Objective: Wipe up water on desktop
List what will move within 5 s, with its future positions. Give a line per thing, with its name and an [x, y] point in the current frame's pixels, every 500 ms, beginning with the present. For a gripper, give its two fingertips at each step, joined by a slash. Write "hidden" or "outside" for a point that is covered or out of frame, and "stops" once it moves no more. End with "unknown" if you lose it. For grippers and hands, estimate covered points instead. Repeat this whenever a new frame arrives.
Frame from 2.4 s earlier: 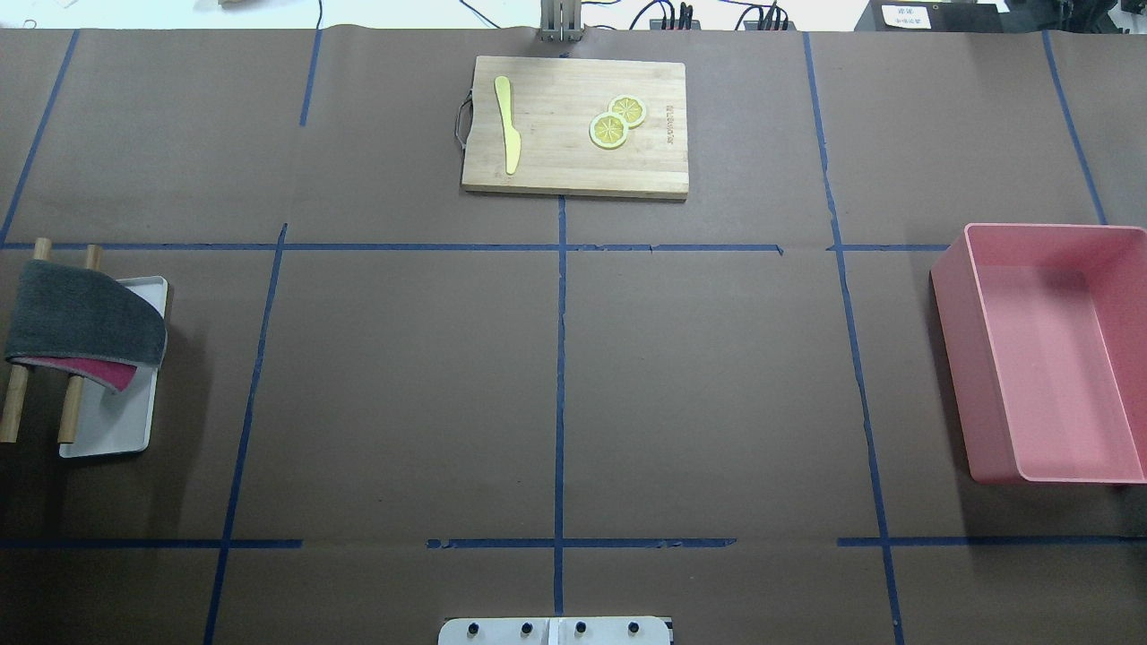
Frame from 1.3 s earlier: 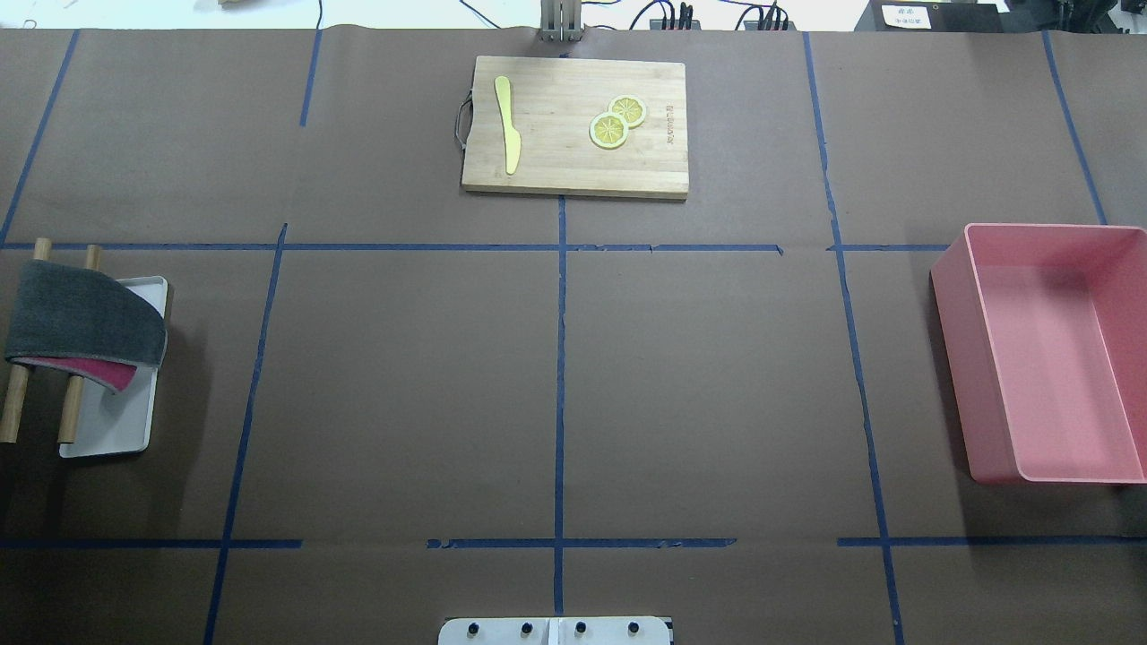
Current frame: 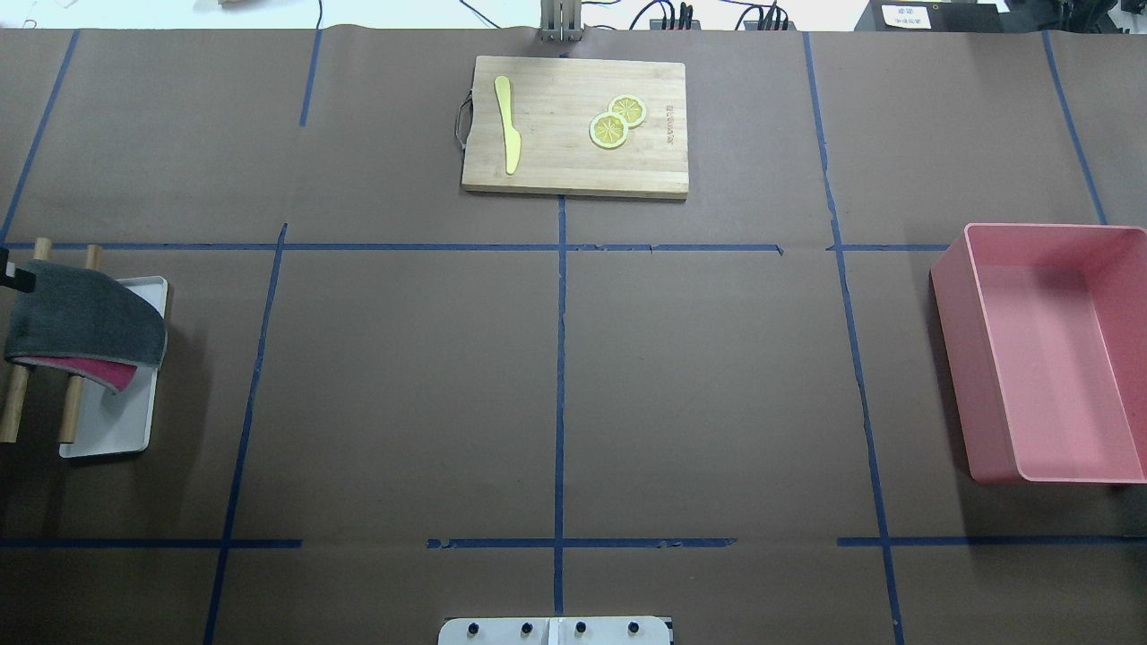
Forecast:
grey and pink cloth: [84, 324] [84, 324] [84, 324] [84, 324] [84, 324] [84, 323] [80, 320] [72, 311] [44, 283] [26, 248] [99, 214]
robot's left gripper: outside/[26, 288] outside/[47, 312] [6, 333]/[38, 324] [16, 331]/[28, 328] [15, 330]/[27, 326] [15, 327]/[27, 324] [13, 320]/[18, 318] [3, 304]/[5, 303] outside outside [28, 178]/[31, 176]

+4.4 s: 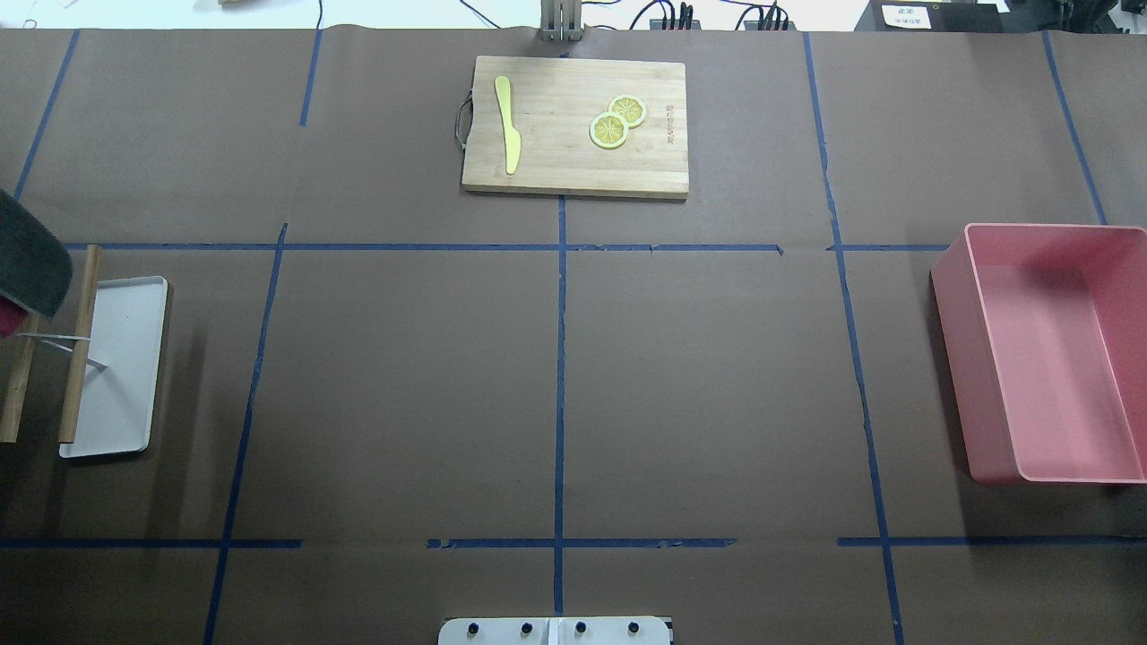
grey and pink cloth: [18, 260] [74, 211] [209, 230] [330, 258] [450, 286] [528, 296] [541, 294] [547, 295] [551, 293] [563, 299] [577, 326]
robot's left gripper: outside outside [230, 230]/[232, 228] [391, 294]/[394, 293] [475, 300]/[478, 299] [506, 281]/[508, 278] [514, 264]/[516, 262] [511, 258]/[512, 255] [514, 256]/[515, 253] [529, 261]/[530, 258] [555, 301]/[556, 298]
robot's right gripper: outside outside [1134, 194]/outside [1120, 194]/outside [1046, 179]/[1101, 156] [819, 183]/[872, 150] [657, 252]/[717, 208] [599, 306]/[660, 258] [571, 361]/[631, 309] [558, 383]/[618, 330] [556, 381]/[617, 328]

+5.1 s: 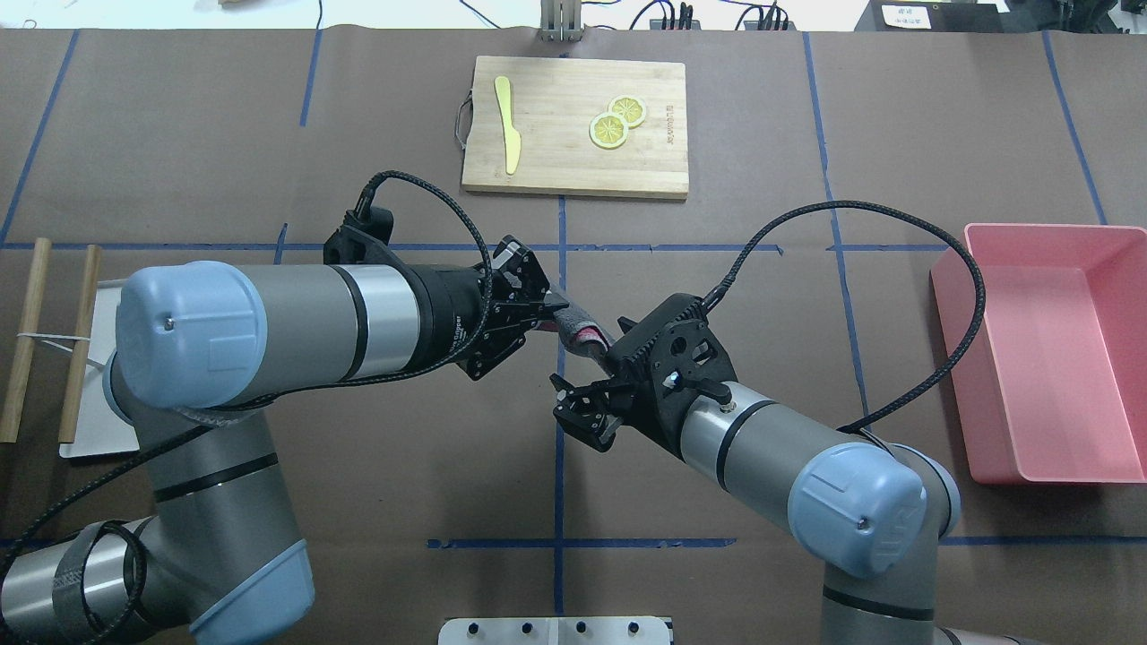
grey and pink cloth: [581, 335] [582, 335] [582, 335] [581, 337] [577, 337] [577, 334] [573, 331] [568, 324] [586, 308] [671, 288] [736, 287]
robot's left gripper: [559, 306]/[560, 303] [564, 312]/[565, 309] [561, 313]/[563, 310] [560, 312]/[561, 309] [559, 312]/[561, 309] [559, 312]/[561, 309] [546, 329]/[567, 291] [528, 344]/[569, 272] [488, 306]/[530, 232] [401, 289]/[455, 221] [284, 291]/[355, 235]
robot's right gripper: [557, 380]/[618, 327] [558, 379]/[619, 326] [563, 367]/[605, 332] [566, 362]/[600, 334] [577, 352]/[587, 343] [578, 349]/[581, 346] [579, 348]/[582, 346] [579, 348]/[582, 345] [603, 336]/[606, 334] [689, 295]/[693, 293] [775, 278]/[778, 276]

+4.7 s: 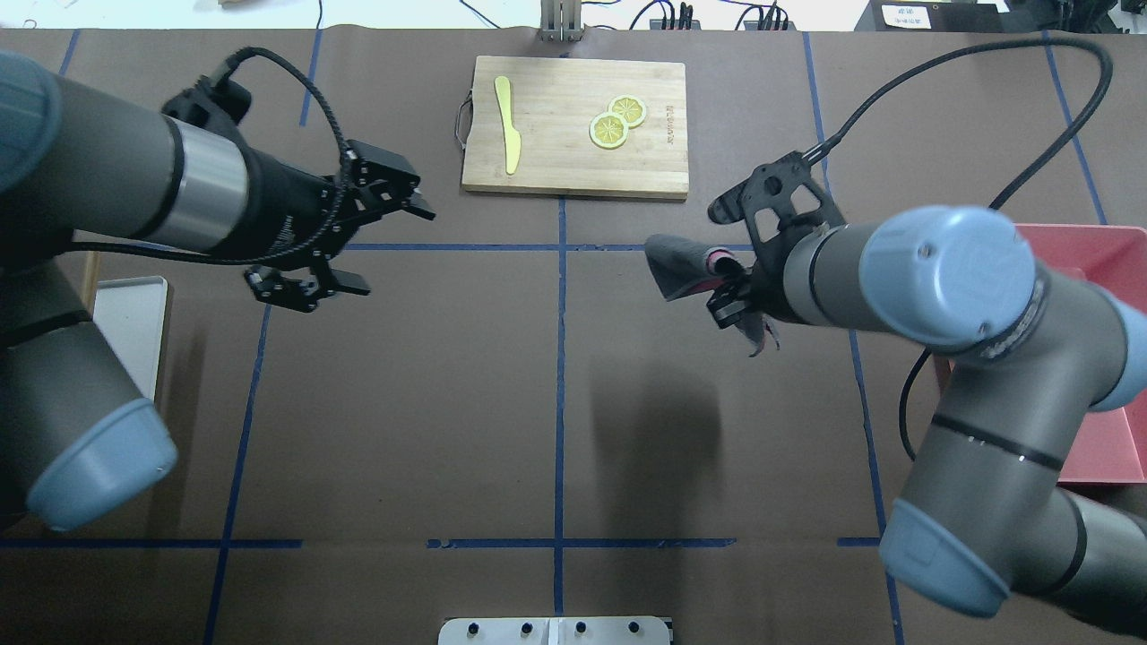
grey and pink cloth: [710, 281] [752, 291] [794, 301] [812, 319] [799, 348] [763, 386] [734, 415] [708, 435] [741, 374] [799, 324] [821, 306]
robot's left gripper: [369, 286]/[427, 218] [225, 294]/[306, 250] [75, 261]/[173, 244] outside/[41, 227] outside outside outside outside outside outside outside
robot's right gripper: [724, 286]/[727, 284] [799, 275]/[803, 273] [824, 290]/[827, 289] [830, 302]/[833, 300] [808, 353]/[811, 352] [757, 390]/[759, 388] [710, 428]/[713, 426] [698, 436]/[701, 434] [751, 377]/[753, 375] [825, 312]/[827, 310] [842, 299]/[844, 297]

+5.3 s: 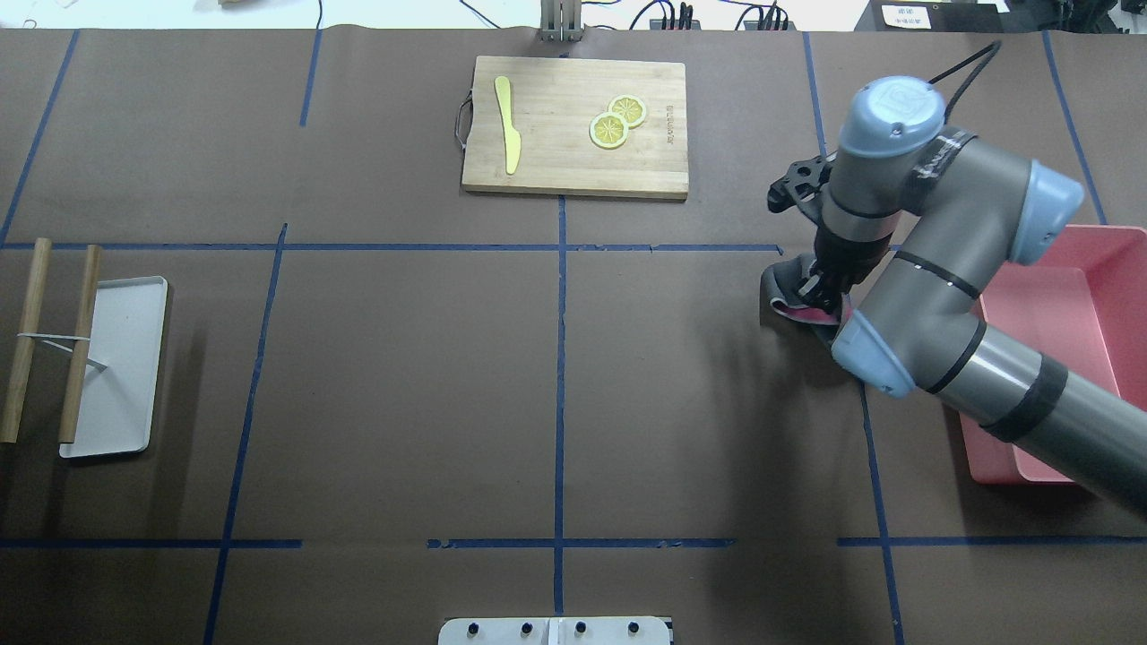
grey and pink cloth: [808, 305] [742, 386] [708, 423] [751, 349] [794, 275] [927, 230] [1069, 252] [1092, 295] [1057, 337] [1048, 348] [1048, 348]
robot's right gripper: [811, 318]/[814, 317] [740, 390]/[742, 388] [682, 450]/[685, 449] [703, 394]/[706, 393] [778, 276]/[781, 275] [955, 215]/[958, 214] [1122, 274]/[1125, 274] outside [1135, 304]/outside outside outside

